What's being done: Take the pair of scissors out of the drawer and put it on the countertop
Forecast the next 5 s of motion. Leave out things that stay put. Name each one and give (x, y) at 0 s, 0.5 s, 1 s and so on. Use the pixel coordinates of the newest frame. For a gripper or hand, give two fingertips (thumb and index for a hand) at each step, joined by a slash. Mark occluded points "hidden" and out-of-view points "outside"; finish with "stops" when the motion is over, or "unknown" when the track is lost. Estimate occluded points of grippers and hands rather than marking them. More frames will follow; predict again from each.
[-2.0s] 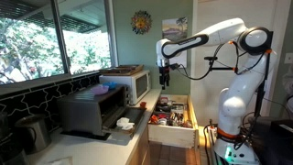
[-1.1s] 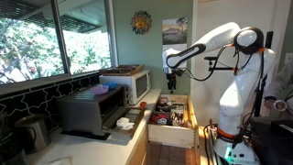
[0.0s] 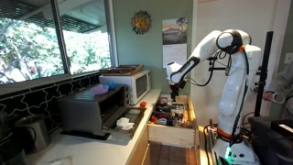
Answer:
human hand: (266, 94)/(264, 98) (268, 82)/(265, 86) (258, 88)/(255, 91) (258, 87)/(255, 90) (258, 85)/(255, 88) (262, 82)/(259, 86) (269, 85)/(267, 89) (271, 91)/(268, 95) (269, 92)/(267, 96) (268, 94)/(265, 97) (267, 94)/(265, 98)
gripper: (177, 96)/(175, 101) (180, 103)/(177, 108) (174, 99)/(172, 104) (170, 107)/(166, 112) (170, 110)/(166, 115) (173, 111)/(170, 115) (174, 109)/(170, 113) (170, 109)/(167, 113) (166, 113)/(164, 116) stops

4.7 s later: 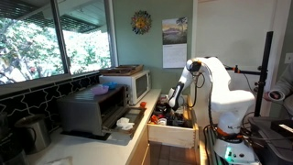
red-handled scissors: (161, 116) (161, 116) (161, 116) (161, 116) (164, 114) (167, 113) (172, 108) (177, 101) (178, 90) (176, 83) (173, 84)
human hand: (267, 94)/(265, 98) (268, 94)/(265, 97) (268, 94)/(265, 97) (268, 91)/(265, 94) (270, 73)/(267, 77) (271, 56)/(269, 59) (269, 45)/(266, 48) (265, 41)/(263, 44) (273, 42)/(270, 46) outside (276, 76)/(274, 79)
gripper: (166, 113)/(164, 115) (164, 113)/(162, 115) (163, 115)/(161, 116) (163, 116)/(162, 117) (164, 114)/(162, 114) (170, 111)/(169, 112) (178, 108)/(177, 109) (180, 100)/(178, 101) (184, 90)/(182, 90) (181, 83)/(179, 83) (179, 85)/(176, 85)

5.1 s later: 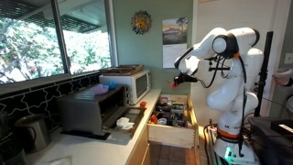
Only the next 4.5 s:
red-handled scissors: (173, 84) (166, 86) (160, 88) (156, 90) (156, 91) (155, 93) (151, 96) (150, 97) (150, 99) (150, 100)
human hand: (276, 76)/(274, 79) (280, 77)/(278, 81) (284, 79)/(282, 82) (288, 81)/(286, 85) outside outside outside outside outside (281, 60)/(278, 63)
gripper: (177, 85)/(175, 85) (166, 89)/(164, 88) (163, 91)/(161, 90) (161, 91)/(158, 90) (160, 92)/(158, 90) (160, 93)/(157, 92) (155, 96)/(152, 95) (154, 99)/(151, 98) (155, 94)/(148, 92) (158, 91)/(150, 90)

